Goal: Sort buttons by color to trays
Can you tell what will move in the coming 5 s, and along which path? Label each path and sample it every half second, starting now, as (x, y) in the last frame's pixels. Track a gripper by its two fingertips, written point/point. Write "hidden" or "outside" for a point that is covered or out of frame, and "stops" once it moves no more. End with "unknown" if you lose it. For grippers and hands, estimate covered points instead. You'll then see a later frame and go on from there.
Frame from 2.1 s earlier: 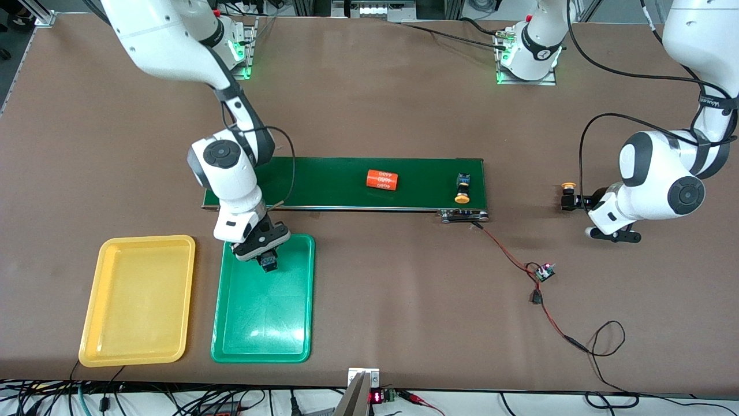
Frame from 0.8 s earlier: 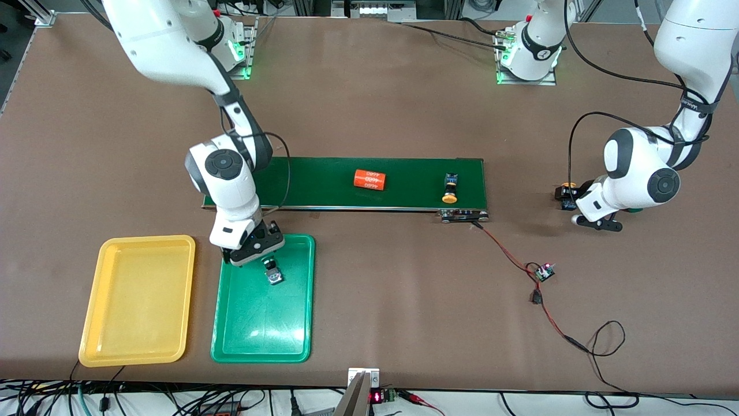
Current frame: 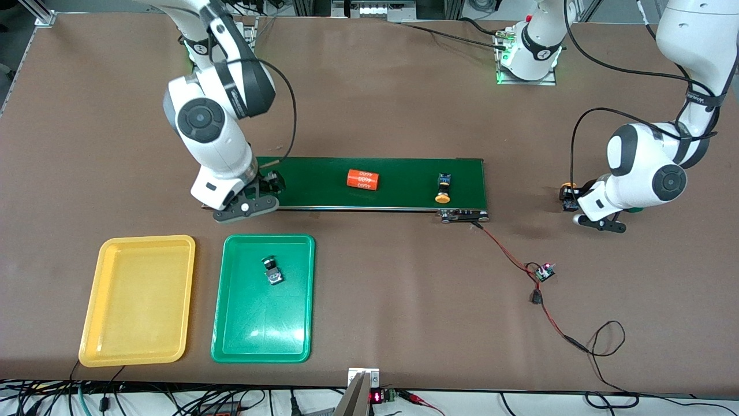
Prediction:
orange cylinder: (363, 179) (358, 179) (353, 179) (348, 179) (343, 179) (339, 179) (333, 179) (329, 179) (324, 179) (319, 179) (314, 179)
orange cylinder: hidden (212, 176) (206, 176) (192, 184) (178, 198) stops
yellow push button: (443, 188) (439, 188) (434, 188) (429, 188) (424, 188) (419, 188) (414, 188) (410, 188) (405, 188) (400, 188) (394, 187)
yellow push button: (568, 195) (557, 190) (545, 187) (529, 186) (505, 188) (486, 186) (475, 185) (471, 186) stops
robot's left gripper: (562, 198)/(574, 200) (550, 192)/(564, 195) (536, 190)/(550, 194) (519, 188)/(533, 193) (497, 193)/(510, 197) (479, 189)/(492, 193) (469, 186)/(482, 190) (465, 187)/(478, 191) (465, 187)/(479, 191) (465, 187)/(479, 191) (461, 187)/(491, 194)
robot's right gripper: (237, 204)/(273, 195) (219, 163)/(258, 159) (194, 140)/(235, 136) (184, 140)/(225, 137) (131, 137)/(174, 136) (93, 122)/(136, 122) (72, 122)/(118, 124) (71, 123)/(118, 123) (119, 136)/(162, 133) (172, 156)/(211, 152) (209, 174)/(246, 169)

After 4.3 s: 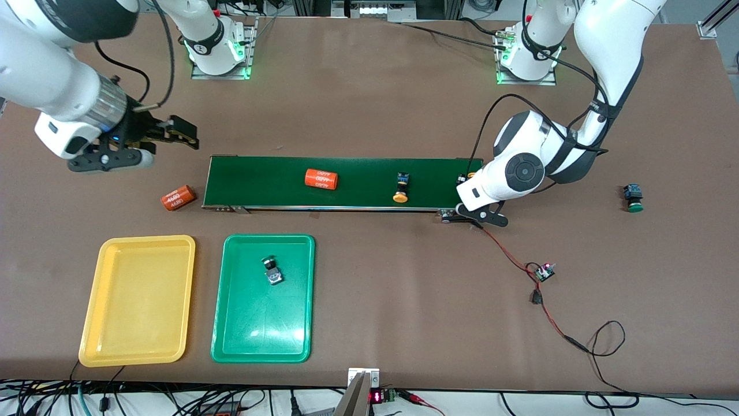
orange cylinder: (321, 179) (316, 179) (311, 179) (306, 179) (302, 179) (297, 179) (293, 179) (289, 178) (284, 178) (279, 178) (275, 178)
yellow push button: (402, 188) (396, 188) (392, 187) (387, 187) (383, 187) (377, 187) (373, 187) (368, 187) (364, 187) (359, 187) (355, 187)
yellow push button: (471, 186) (469, 187) (466, 187) (461, 187) (457, 187) (452, 187) (447, 187) (442, 187) (438, 187) (434, 187) (430, 187)
robot's left gripper: (465, 187)/(479, 191) (461, 186)/(486, 193) (480, 192)/(512, 198) (539, 204)/(572, 202) (579, 206)/(607, 200) (609, 205)/(637, 203) (635, 200)/(663, 201) (624, 200)/(651, 202) (628, 199)/(655, 203) (626, 194)/(653, 199) (621, 196)/(648, 201)
robot's right gripper: (156, 150)/(195, 146) (199, 170)/(237, 165) (220, 171)/(255, 166) (228, 150)/(262, 145) (249, 136)/(283, 133) (241, 128)/(276, 130) (255, 131)/(289, 135) (277, 139)/(310, 145) (293, 148)/(326, 154) (310, 153)/(342, 160) (319, 162)/(350, 168)

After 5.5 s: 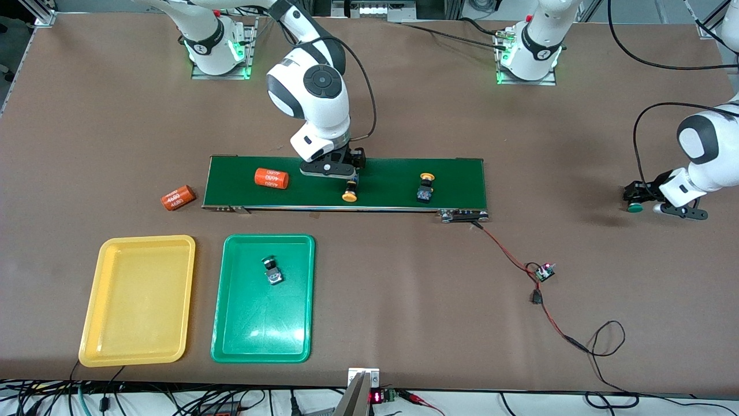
orange cylinder: (271, 178) (267, 178) (263, 178) (258, 178) (254, 178) (249, 178) (244, 178) (240, 178) (236, 178) (232, 178) (228, 178)
yellow push button: (351, 187) (347, 187) (342, 187) (338, 187) hidden hidden hidden hidden hidden hidden (146, 256)
yellow push button: (425, 187) (422, 187) (417, 187) (412, 187) (408, 187) (403, 187) (399, 187) (394, 187) (390, 187) (386, 187) (382, 187)
green push button: (633, 198) (632, 197) (611, 196) (588, 196) (549, 190) (505, 183) (488, 181) (482, 181) (476, 181) (471, 182) (467, 183)
robot's left gripper: (626, 198)/(639, 200) (625, 197)/(637, 200) (614, 191)/(628, 195) (584, 194)/(598, 198) (536, 191)/(551, 196) (499, 182)/(514, 185) (482, 180)/(496, 183) (481, 181)/(496, 184) (474, 184)/(489, 187) (466, 186)/(480, 189) (463, 184)/(477, 187)
robot's right gripper: (320, 168)/(352, 171) (318, 171)/(349, 174) (320, 179)/(351, 182) (323, 184)/(351, 186) (326, 192)/(337, 192) (306, 192)/(317, 192) (232, 194)/(246, 191) (151, 213)/(164, 208) (123, 236)/(136, 231) (136, 252)/(148, 247) (137, 258)/(158, 247)

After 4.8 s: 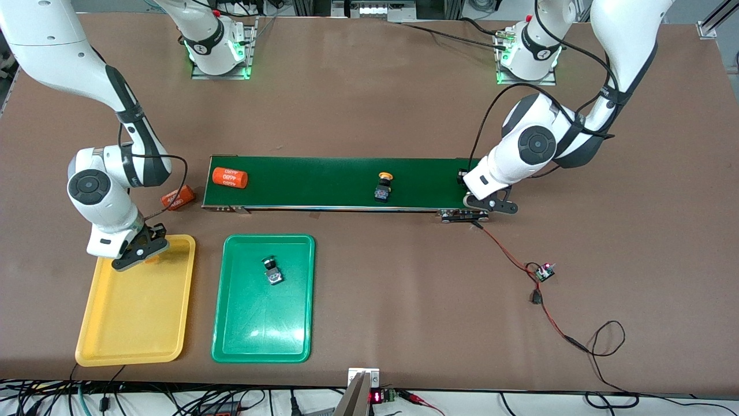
orange cylinder: (230, 178) (225, 178) (220, 177) (216, 177) (212, 177) (207, 177) (201, 176) (188, 170) (194, 160) (198, 153) (198, 153)
yellow push button: (383, 187) (380, 187) (376, 186) (372, 186) (367, 186) (363, 186) (358, 186) (354, 186) (349, 186) (344, 186) (340, 186)
green push button: (468, 183) (466, 183) (465, 183) (463, 183) (459, 183) (454, 183) (450, 183) (445, 183) (441, 183) (437, 183) (433, 183)
robot's left gripper: (463, 185)/(477, 188) (462, 182)/(476, 185) (459, 179)/(489, 185) (489, 179)/(527, 183) (558, 199)/(601, 195) (601, 201)/(641, 193) (617, 190)/(658, 187) (623, 177)/(665, 175) (647, 165)/(696, 163) stops
robot's right gripper: (141, 256)/(153, 250) (132, 259)/(163, 243) (153, 232)/(188, 220) (209, 194)/(245, 188) (242, 179)/(277, 180) (269, 169)/(303, 175) (302, 172)/(334, 178) (317, 176)/(349, 181) (311, 182)/(343, 186) stops

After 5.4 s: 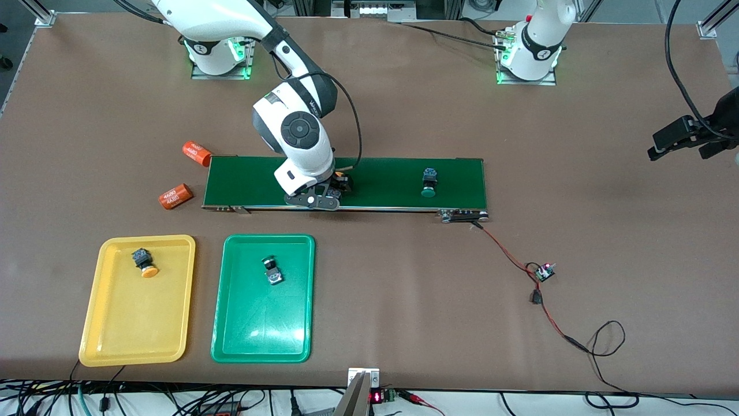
yellow push button: (337, 186) (335, 186) (334, 186) hidden hidden hidden hidden (115, 285) (118, 287) (121, 289) (125, 291)
green push button: (430, 183) (424, 183) (420, 183) (416, 183) (413, 183) (408, 183) (404, 183) (399, 183) (394, 182) (390, 182) (386, 181)
robot's left gripper: (650, 157)/(698, 155) (647, 158)/(694, 157) (639, 160)/(685, 159) (637, 161)/(683, 160) (646, 159)/(692, 157) stops
robot's right gripper: (309, 187)/(341, 191) (310, 190)/(341, 193) (318, 194)/(332, 195) (294, 203)/(308, 202) (218, 214)/(233, 208) (125, 232)/(141, 223) (106, 266)/(120, 255) (105, 290)/(118, 280) (111, 295)/(129, 281) (102, 291)/(134, 268) (133, 257)/(168, 240)

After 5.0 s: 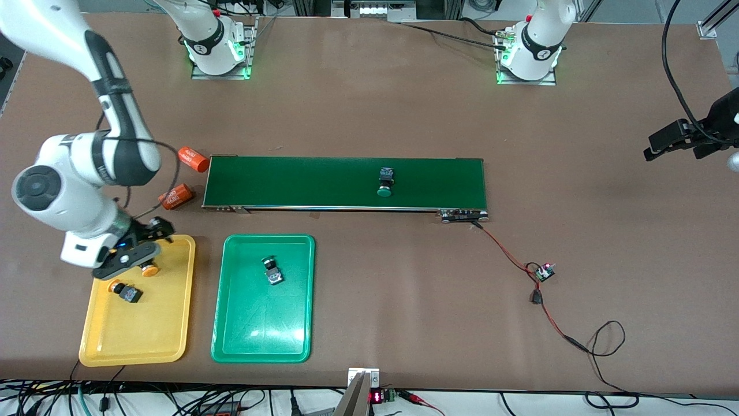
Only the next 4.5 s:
green push button: (386, 181) (380, 181) (375, 181) (370, 181) (365, 181) (361, 181) (356, 181) (351, 181) (347, 181) (343, 181)
robot's right gripper: (134, 257)/(169, 240) (199, 214)/(235, 205) (250, 189)/(286, 183) (271, 179)/(306, 178) (285, 174)/(319, 175) (300, 179)/(333, 179) (308, 183)/(341, 184) (317, 183)/(349, 184) (316, 186)/(348, 188) (316, 189)/(348, 190)

